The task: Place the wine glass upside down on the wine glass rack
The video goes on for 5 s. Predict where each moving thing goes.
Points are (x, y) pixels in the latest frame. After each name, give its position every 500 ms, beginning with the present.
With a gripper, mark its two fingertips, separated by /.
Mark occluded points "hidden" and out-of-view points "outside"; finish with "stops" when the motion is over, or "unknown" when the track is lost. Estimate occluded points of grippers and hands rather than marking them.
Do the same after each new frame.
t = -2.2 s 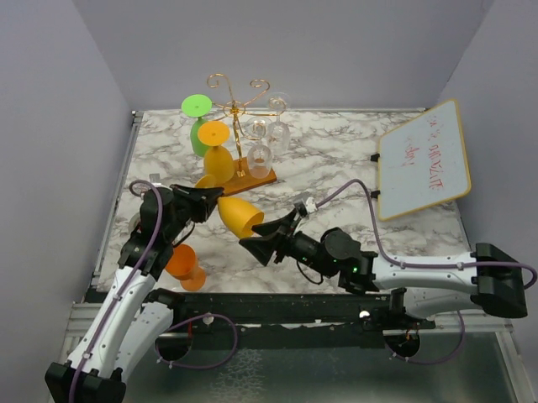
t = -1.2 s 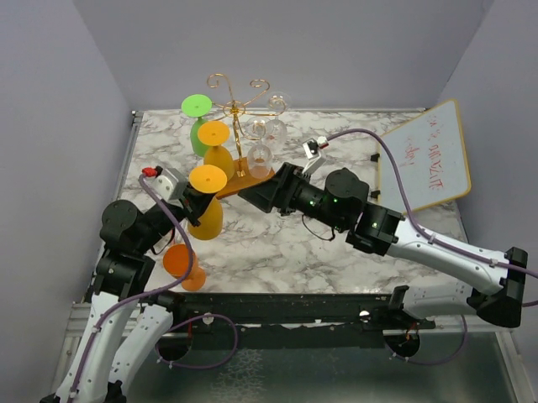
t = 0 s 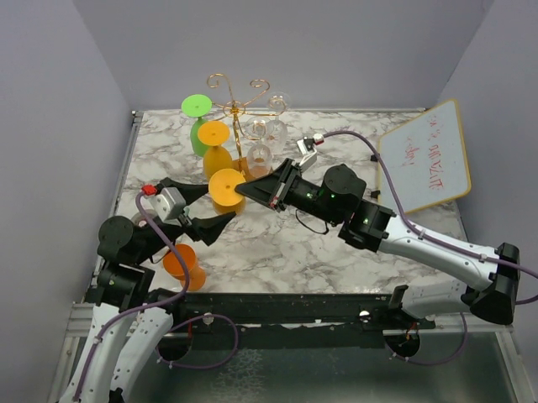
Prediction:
yellow wine glass: (227, 191) (273, 186) (307, 135) (330, 73) (293, 49) (254, 66) (244, 74) (244, 80) (244, 86) (245, 91) (252, 93)
robot's left gripper: (216, 185)/(235, 209) (220, 189)/(235, 199) (200, 177)/(219, 175) (171, 164)/(197, 157) (175, 164)/(202, 157) (173, 168)/(201, 162) (172, 170)/(200, 164) (180, 169)/(207, 161) (187, 163)/(214, 154) (185, 160)/(212, 149) (185, 156)/(212, 145)
robot's right gripper: (237, 187)/(237, 187) (276, 181)/(276, 181) (332, 133)/(332, 133) (327, 71)/(327, 71) (284, 45)/(284, 45) (257, 66)/(257, 66) (248, 73)/(248, 73) (244, 76)/(244, 76) (245, 84)/(245, 84) (248, 84)/(248, 84) (257, 85)/(257, 85)

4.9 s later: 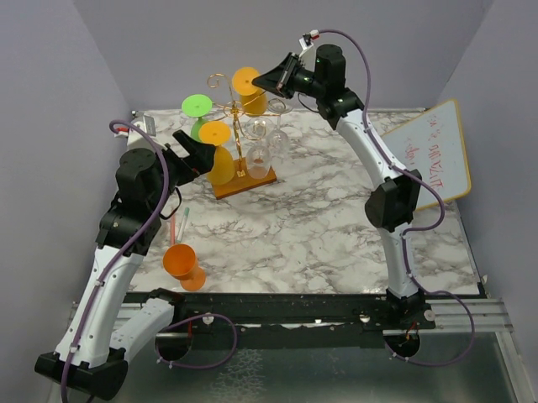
yellow wine glass: (250, 92) (258, 97) (266, 96) (267, 92) (268, 95) (266, 98) (265, 101) (263, 103) stops
robot's left gripper: (185, 157)/(212, 145) (186, 158)/(213, 146) (186, 158)/(212, 146) (186, 158)/(212, 146) (185, 158)/(211, 146) (185, 158)/(211, 147) (186, 159)/(213, 148) (186, 161)/(212, 150) (186, 160)/(212, 149) (192, 140)/(218, 132) (200, 119)/(230, 115)
robot's right gripper: (254, 83)/(254, 83) (262, 86)/(262, 86) (271, 85)/(271, 85) (272, 80)/(272, 80) (270, 80)/(270, 80) (267, 79)/(269, 82) (265, 80)/(272, 89) (273, 71)/(282, 81) (276, 75)/(281, 79) (275, 76)/(279, 79) (295, 81)/(303, 85)

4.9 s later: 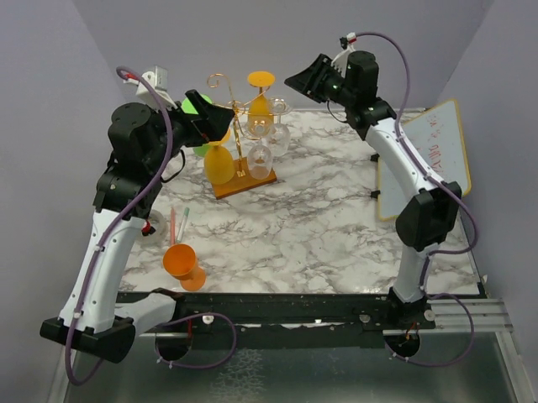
orange wine glass: (184, 266) (184, 266) (184, 266) (185, 266) (189, 265) (194, 265) (227, 242) (255, 217) (263, 207) (266, 211) (265, 221)
robot's left gripper: (203, 115)/(231, 110) (175, 136)/(209, 136) (170, 158)/(202, 155) (155, 232)/(182, 221) (160, 260)/(177, 253) (174, 265)/(178, 264) (205, 243)/(205, 243) (235, 215)/(235, 215) (239, 208)/(239, 208) (237, 210)/(241, 208) (221, 209)/(238, 205)
robot's right gripper: (287, 82)/(294, 86) (317, 114)/(332, 117) (333, 163)/(349, 166) (331, 194)/(345, 199) (329, 198)/(342, 204) (329, 200)/(342, 207) (325, 203)/(338, 211) (308, 210)/(321, 213) (291, 207)/(298, 206) (292, 203)/(292, 203) (302, 189)/(302, 189)

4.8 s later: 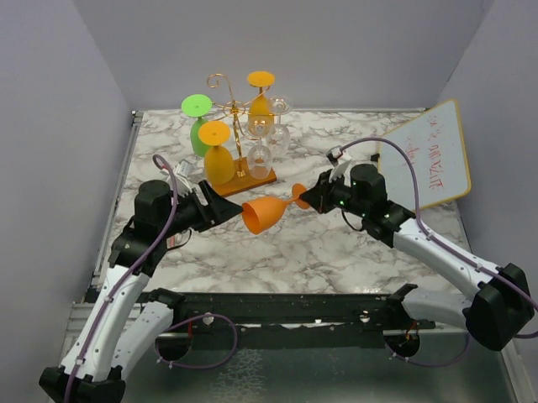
orange wine glass: (271, 211) (256, 236) (243, 251) (235, 250) (233, 245) (225, 225) (188, 172) (151, 119) (163, 89) (186, 82) (197, 88)
robot's left gripper: (228, 213)/(242, 208) (222, 207)/(240, 201) (227, 223)/(240, 213) (233, 227)/(241, 220) (240, 225)/(240, 225) (235, 222)/(235, 222) (170, 190)/(170, 190) (162, 117)/(162, 117) (185, 57)/(185, 57) (199, 67)/(199, 67) (204, 73)/(204, 73)
robot's right gripper: (301, 195)/(301, 195) (284, 204)/(284, 204) (259, 222)/(259, 222) (245, 227)/(245, 227) (241, 229)/(241, 229) (246, 241)/(250, 223) (263, 244)/(271, 224) (267, 244)/(278, 224) (261, 249)/(273, 234) (260, 254)/(271, 241) (255, 262)/(265, 248)

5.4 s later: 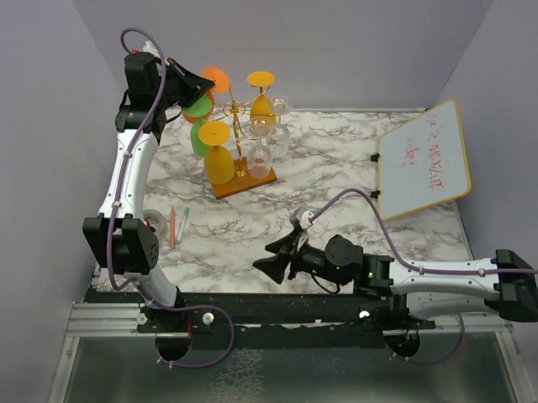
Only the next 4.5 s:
orange wine glass: (204, 96) (214, 97) (213, 95) (210, 91) (209, 91) (212, 98) (215, 102) stops
robot's left gripper: (210, 82)/(210, 82) (217, 82)/(217, 82) (218, 74)/(218, 74) (214, 68)/(214, 68) (205, 71)/(205, 71) (199, 77)/(200, 75) (193, 88)/(199, 79) (166, 89)/(176, 74) (135, 130)/(158, 114) (167, 184)/(197, 183)
robot's right gripper: (254, 262)/(264, 247) (253, 262)/(263, 248) (253, 262)/(263, 248) (251, 260)/(262, 245) (249, 260)/(260, 246) (248, 260)/(258, 246) (248, 259)/(259, 245) (259, 249)/(272, 238) (292, 242)/(311, 236) (333, 215)/(357, 215)

